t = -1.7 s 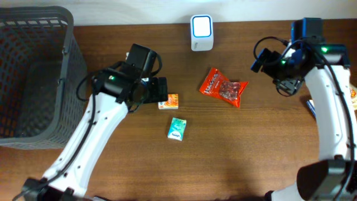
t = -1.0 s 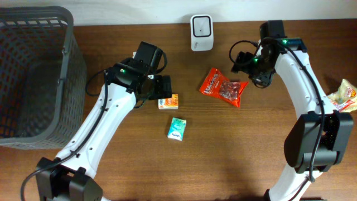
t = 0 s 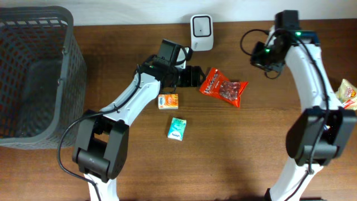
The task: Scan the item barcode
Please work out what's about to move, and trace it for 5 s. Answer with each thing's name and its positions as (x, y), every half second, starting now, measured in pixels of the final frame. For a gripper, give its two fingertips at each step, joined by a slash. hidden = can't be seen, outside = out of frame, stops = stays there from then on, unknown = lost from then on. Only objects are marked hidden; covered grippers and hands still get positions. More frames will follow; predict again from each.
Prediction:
red snack packet: (224, 88) (223, 95) (219, 99) (215, 103) (216, 103) (215, 102) (210, 97) (198, 87) (189, 80) (190, 84) (191, 88)
robot's left gripper: (187, 78)/(204, 78) (179, 90)/(198, 89) (178, 90)/(198, 89) (194, 95)/(213, 96) (190, 104)/(208, 105) (198, 107)/(205, 108) (199, 104)/(199, 104) (178, 74)/(178, 74) (191, 91)/(193, 94) (207, 91)/(220, 100) (154, 68)/(178, 67)
robot's right gripper: (250, 63)/(254, 64) (231, 85)/(232, 85) (223, 104)/(223, 104) (256, 80)/(278, 96) (259, 80)/(280, 95) stops

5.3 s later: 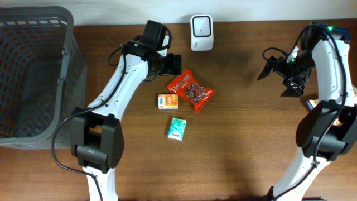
red snack packet: (191, 90) (191, 90) (191, 90) (194, 91) (199, 92) (200, 88) (173, 73) (185, 80) (197, 87) (195, 87) (208, 89)
robot's left gripper: (157, 70)/(180, 69) (160, 74)/(182, 73) (165, 79)/(185, 79) (166, 88)/(185, 88) (180, 85)/(188, 85) (184, 86)/(184, 86) (166, 67)/(166, 67) (183, 72)/(183, 72) (202, 85)/(202, 85) (179, 66)/(179, 66) (210, 94)/(210, 94)
robot's right gripper: (259, 80)/(280, 95) (259, 80)/(280, 95) (259, 80)/(280, 95) (259, 80)/(280, 95) (259, 75)/(280, 91) (258, 72)/(279, 88) (246, 77)/(265, 85) (253, 75)/(278, 83) (285, 75)/(316, 86) (289, 76)/(319, 86) (289, 76)/(320, 86)

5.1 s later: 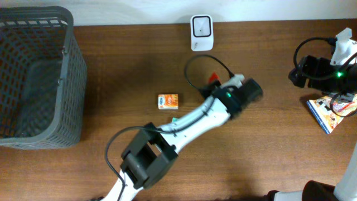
red snack packet: (212, 89) (174, 70) (189, 80) (204, 89) (210, 93) (207, 95) (211, 100) (222, 102) (225, 101) (225, 102) (226, 104)
robot's left gripper: (204, 85)/(204, 85) (170, 63)/(170, 63) (194, 82)/(194, 82) (190, 81)/(190, 81) (196, 80)/(196, 80) (205, 79)/(205, 79) (217, 87)/(217, 87) (229, 94)/(241, 102) (162, 66)/(188, 72) (147, 67)/(174, 71) (147, 67)/(174, 71)
robot's right gripper: (290, 76)/(320, 86) (289, 80)/(317, 90) (290, 81)/(301, 85) (242, 88)/(242, 88) (213, 90)/(213, 90) (203, 88)/(203, 88) (257, 83)/(257, 84) (288, 60)/(298, 66) (244, 67)/(245, 67) (219, 92)/(219, 92) (222, 105)/(222, 105)

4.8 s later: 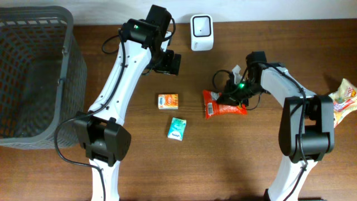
robot's left gripper: (147, 67)/(174, 71) (147, 67)/(174, 71) (148, 68)/(175, 72) (150, 69)/(177, 72) (155, 70)/(182, 73) (160, 71)/(187, 75) (171, 75)/(196, 79) (177, 81)/(202, 84) (184, 85)/(207, 87) (186, 94)/(208, 97) (186, 95)/(208, 99)
robot's right gripper: (218, 103)/(219, 103) (233, 92)/(236, 93) (233, 104)/(234, 104) (229, 92)/(241, 96) (233, 91)/(251, 96) (228, 118)/(261, 118) (227, 106)/(260, 108) (249, 94)/(282, 101) stops

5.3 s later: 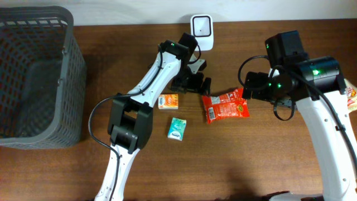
red snack packet: (225, 106) (227, 107) (230, 108) (211, 88) (185, 72) (181, 72) (186, 74) (191, 76) stops
robot's left gripper: (188, 91)/(209, 95) (201, 97)/(220, 100) (213, 105)/(219, 106) (198, 84)/(198, 84) (170, 55)/(170, 55) (185, 72)/(186, 72) (206, 98)/(217, 104) (146, 55)/(173, 56) (127, 58)/(154, 59) (118, 69)/(144, 71) (106, 72)/(133, 69)
robot's right gripper: (248, 91)/(281, 98) (248, 91)/(281, 98) (248, 91)/(281, 98) (248, 91)/(281, 98) (248, 91)/(280, 98) (250, 90)/(283, 97) (272, 75)/(306, 88) (244, 57)/(271, 72) (188, 70)/(209, 78) (178, 69)/(199, 76) (184, 80)/(200, 85)

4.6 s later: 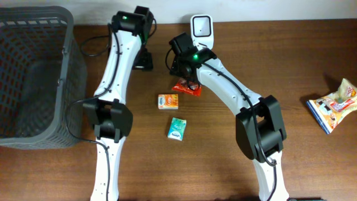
red snack packet: (192, 76) (192, 78) (193, 47) (194, 16) hidden hidden hidden hidden (323, 97) stops
robot's left gripper: (115, 69)/(141, 70) (107, 72)/(133, 69) (107, 72)/(133, 69) (107, 71)/(133, 69) (107, 70)/(134, 68) (108, 69)/(135, 66) (113, 70)/(139, 67) (114, 70)/(140, 67) (114, 73)/(141, 70) (113, 61)/(142, 58) (115, 79)/(147, 79)
robot's right gripper: (179, 69)/(200, 76) (186, 81)/(200, 85) (204, 77)/(204, 78) (197, 29)/(197, 28) (211, 15)/(211, 15) (216, 14)/(216, 14) (287, 3)/(287, 3) (350, 79)/(350, 79) (338, 75)/outside (356, 65)/outside (336, 75)/outside

